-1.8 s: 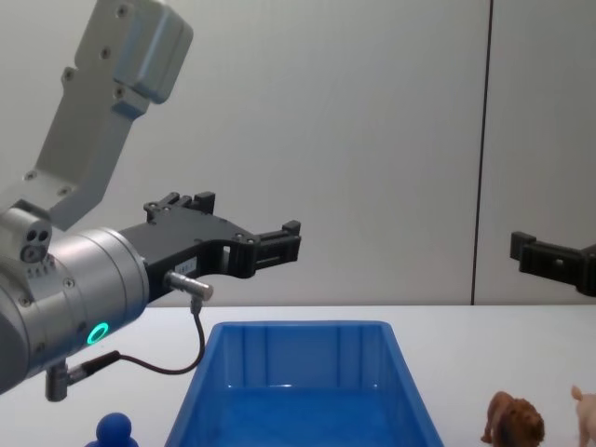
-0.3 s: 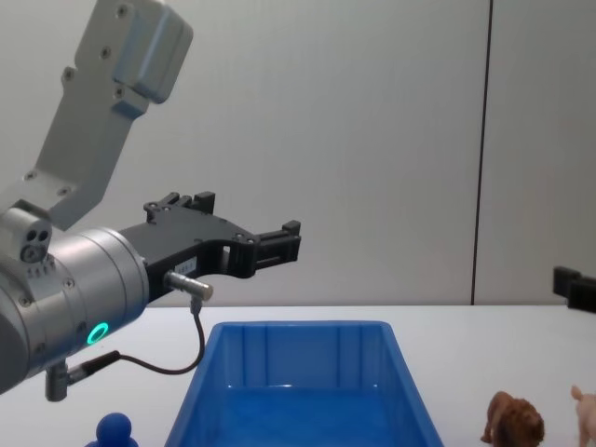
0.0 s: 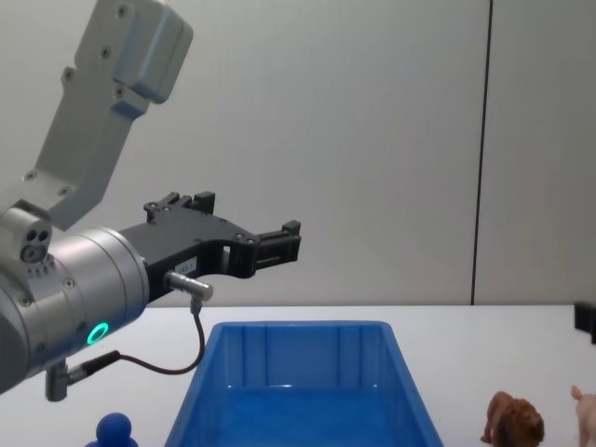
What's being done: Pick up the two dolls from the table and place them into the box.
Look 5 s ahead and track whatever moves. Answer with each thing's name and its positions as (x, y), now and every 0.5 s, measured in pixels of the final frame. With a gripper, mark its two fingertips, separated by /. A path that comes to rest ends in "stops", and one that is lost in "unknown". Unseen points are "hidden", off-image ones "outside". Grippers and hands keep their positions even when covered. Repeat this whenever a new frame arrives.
pink toy pig: (592, 418) (592, 418) (592, 418) (592, 418) (574, 383) (552, 339) (529, 296) (452, 329) (362, 382) (337, 403) (328, 417)
right gripper: (580, 316)/(594, 297) (591, 389)/(594, 364) (592, 433)/(594, 405) (588, 445)/(594, 425) (568, 413)/(584, 396) (544, 370)/(568, 355) (520, 328)/(553, 315) (451, 310)/(489, 296) (372, 298)/(414, 283) (391, 313)/(441, 296) (434, 336)/(494, 315)

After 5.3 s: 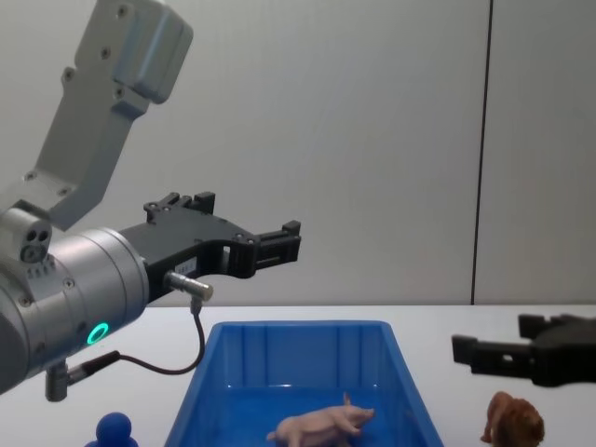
brown toy lion: (513, 424) (513, 424) (513, 424) (501, 384) (488, 344) (429, 351) (300, 426) (269, 443) stops
left gripper: (207, 200)/(293, 230) (207, 200)/(293, 230) (207, 200)/(293, 230) (207, 200)/(293, 230) (207, 200)/(293, 230) (207, 200)/(293, 230) (207, 200)/(293, 230) (207, 200)/(293, 230) (191, 206)/(277, 237) (167, 223)/(251, 257) (127, 279)/(209, 317)
right gripper: (460, 349)/(526, 327) (481, 406)/(548, 382) (493, 442)/(553, 419) (484, 399)/(534, 379) (475, 356)/(514, 340) (445, 320)/(483, 305) (381, 294)/(432, 277) (392, 286)/(452, 267) (424, 291)/(485, 271) (450, 296)/(511, 277) (454, 297)/(514, 277)

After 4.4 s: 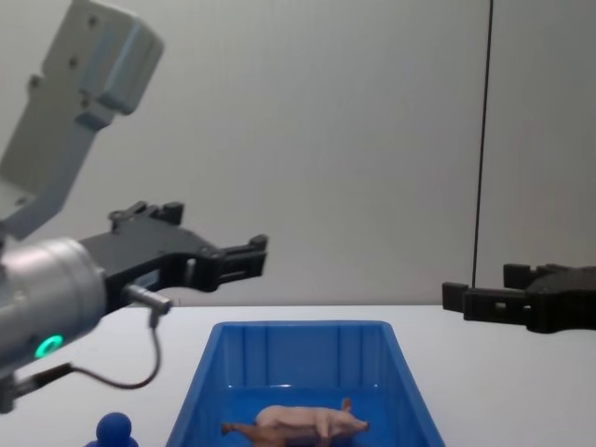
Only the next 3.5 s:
blue toy figure: (113, 440) (113, 440) (113, 440) (113, 440) (113, 440) (116, 440) (137, 368) (158, 296)
left gripper: (175, 211)/(260, 245) (135, 268)/(218, 305) (96, 324)/(175, 365) (74, 376)/(151, 418) (80, 408)/(154, 445) (98, 435)/(141, 445) (120, 364)/(162, 379) (143, 292)/(183, 310)

